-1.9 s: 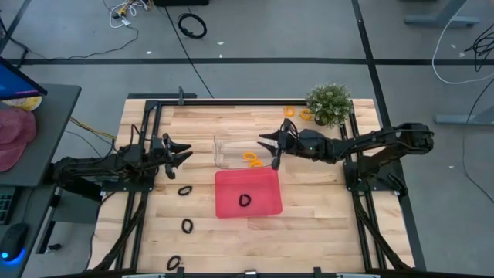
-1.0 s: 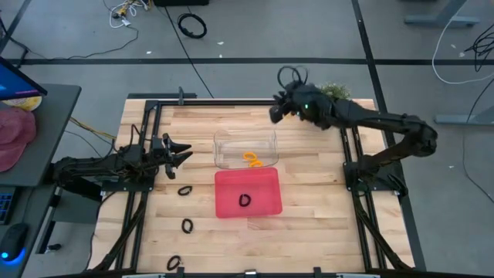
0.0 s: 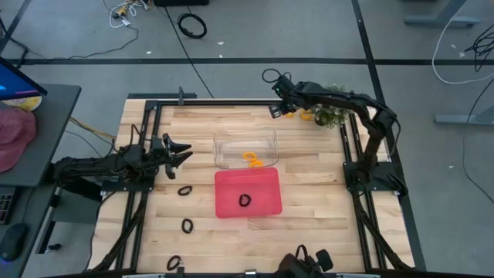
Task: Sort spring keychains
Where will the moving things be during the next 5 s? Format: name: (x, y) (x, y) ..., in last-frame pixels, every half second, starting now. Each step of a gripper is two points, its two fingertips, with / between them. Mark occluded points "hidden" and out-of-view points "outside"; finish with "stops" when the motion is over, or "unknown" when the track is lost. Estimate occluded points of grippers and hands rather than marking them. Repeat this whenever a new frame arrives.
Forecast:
orange spring keychain: (289, 111) hidden hidden hidden hidden hidden hidden hidden (274, 96) (269, 119) (276, 125)
robot's right gripper: (284, 109)/(288, 107) (286, 117)/(290, 115) (286, 117)/(290, 115) (285, 117)/(290, 115) (282, 114)/(287, 113) (283, 117)/(287, 115) (289, 118)/(290, 118) (287, 114)/(287, 114) (279, 105)/(279, 105) (271, 127)/(271, 127) (276, 134)/(276, 134)

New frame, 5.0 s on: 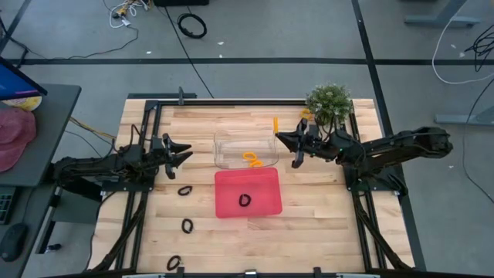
orange spring keychain: (276, 125) (269, 132) (266, 161) (260, 161) stops
robot's right gripper: (276, 134)/(276, 134) (272, 140)/(272, 140) (268, 144)/(271, 137) (269, 141)/(275, 129) (282, 130)/(291, 123) (288, 123)/(297, 118) (290, 121)/(298, 116) (295, 117)/(304, 112) (297, 118)/(305, 114) (297, 121)/(305, 117) (296, 121)/(304, 118)

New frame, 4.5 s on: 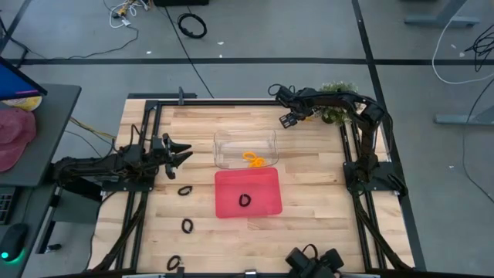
orange spring keychain: (308, 115) hidden hidden hidden (283, 107) (280, 116) (269, 127) (256, 135) (247, 148) (240, 162) (236, 163)
robot's right gripper: (297, 121)/(305, 117) (296, 121)/(304, 118) (298, 122)/(302, 120) (296, 123)/(296, 123) (273, 99)/(273, 99) (281, 125)/(281, 125) (277, 129)/(277, 128) (254, 142)/(254, 142) (251, 144)/(251, 142) (251, 149)/(252, 136) (251, 150)/(252, 135)

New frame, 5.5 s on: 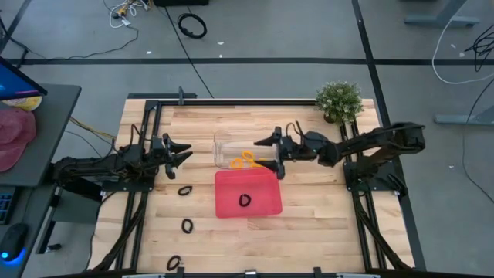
robot's left gripper: (191, 146)/(192, 152) (191, 146)/(192, 152) (191, 146)/(192, 152) (191, 146)/(192, 152) (191, 146)/(192, 152) (191, 146)/(192, 152) (191, 146)/(192, 152) (192, 147)/(192, 152) (191, 144)/(191, 148) (191, 164)/(189, 169) (191, 191)/(189, 197)
robot's right gripper: (254, 160)/(254, 143) (285, 165)/(283, 147) (300, 156)/(299, 139) (305, 158)/(305, 142) stops

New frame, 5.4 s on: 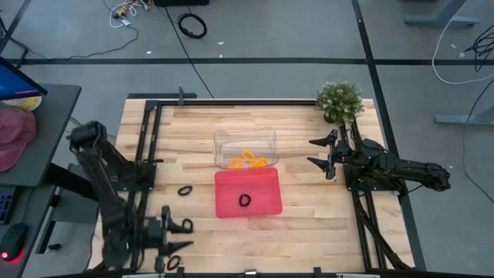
black spring keychain: (174, 263) hidden hidden hidden hidden hidden hidden hidden hidden hidden (217, 263)
robot's left gripper: (193, 232)/(192, 242) (190, 253)/(194, 261) (182, 258)/(187, 263) (175, 260)/(180, 264) (172, 259)/(176, 263) (168, 260)/(173, 264) (175, 256)/(179, 260) (175, 255)/(179, 259) (179, 259)/(180, 259) (183, 257)/(183, 257) (211, 241)/(211, 241)

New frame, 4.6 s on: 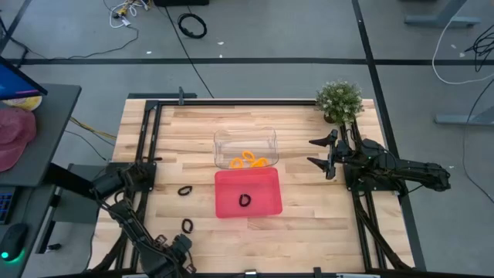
black spring keychain: hidden (217, 263) (248, 249) (266, 232) (271, 215) (257, 193) (249, 185) stops
robot's left gripper: (186, 255)/(186, 255) (219, 243)/(219, 243) (252, 246)/(252, 246) (271, 230)/(271, 230) (275, 211)/(275, 211) (264, 191)/(264, 191) (250, 181)/(250, 181) (251, 181)/(251, 181) (251, 181)/(251, 181) (251, 179)/(251, 183) (250, 175)/(251, 187)

